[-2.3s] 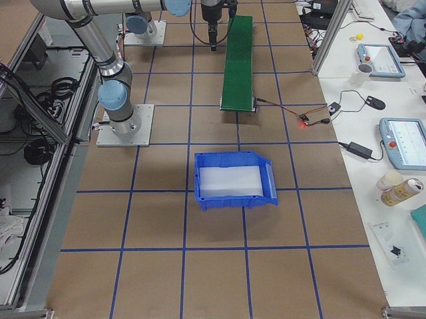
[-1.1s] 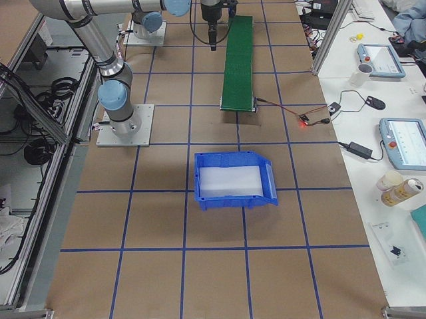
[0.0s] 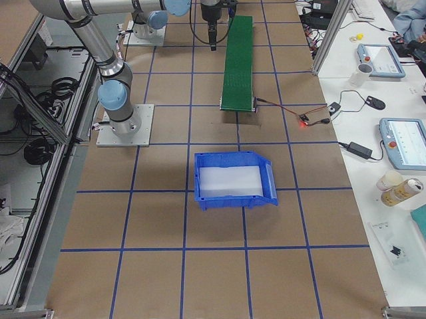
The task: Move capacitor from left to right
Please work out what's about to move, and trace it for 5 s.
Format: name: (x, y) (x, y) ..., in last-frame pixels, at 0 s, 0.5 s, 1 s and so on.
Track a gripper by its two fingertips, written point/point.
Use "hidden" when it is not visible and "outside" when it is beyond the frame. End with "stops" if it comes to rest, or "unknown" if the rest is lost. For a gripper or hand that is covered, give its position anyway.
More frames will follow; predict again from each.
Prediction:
robot's left gripper: outside outside outside outside/(219, 1) outside/(218, 1) outside/(218, 2) outside/(219, 2) outside/(220, 2) outside/(219, 2) outside/(220, 2) outside

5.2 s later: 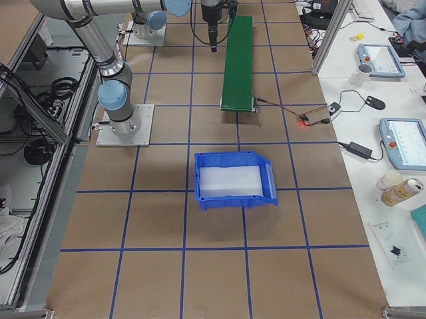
small dark capacitor: hidden hidden hidden (243, 7) (243, 12) (242, 17) (241, 22) (241, 25) hidden hidden hidden
robot's left gripper: outside outside outside (247, 7)/(247, 10) (244, 12)/(245, 15) (242, 15)/(243, 17) (244, 7)/(245, 14) outside/(241, 3) outside stops
robot's right gripper: (215, 39)/(214, 52) (215, 39)/(214, 52) (215, 39)/(215, 52) (215, 40)/(215, 52) (215, 40)/(215, 52) (215, 40)/(215, 52) (215, 40)/(215, 52) (221, 49)/(221, 61) (236, 64)/(236, 76) (236, 73)/(236, 85) (234, 73)/(234, 86)

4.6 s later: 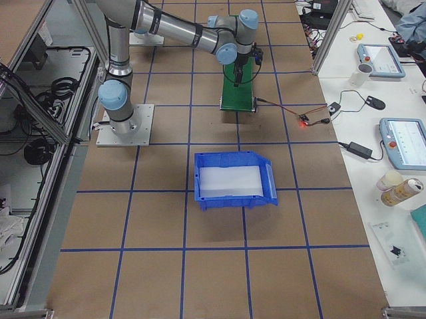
robot's right gripper: (236, 74)/(236, 86) (234, 73)/(234, 87) (233, 74)/(233, 89) (233, 74)/(233, 89) (233, 75)/(233, 90) (233, 75)/(233, 90) (234, 75)/(235, 90) (235, 74)/(235, 89) (235, 68)/(235, 82) (234, 73)/(235, 85) (234, 82)/(235, 87)

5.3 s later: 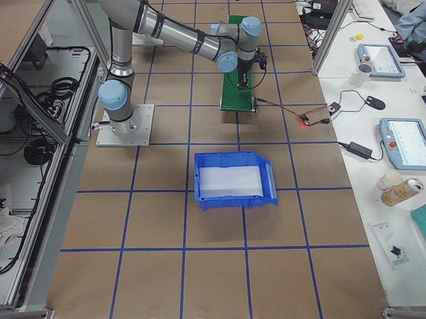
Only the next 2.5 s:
small dark capacitor: (243, 86) (251, 106) (243, 154) (238, 169) (235, 175) (232, 181)
robot's right gripper: (239, 84)/(240, 89) (248, 103)/(249, 109) (237, 152)/(240, 159) (235, 175)/(238, 182) (231, 162)/(237, 175) (233, 102)/(240, 119)

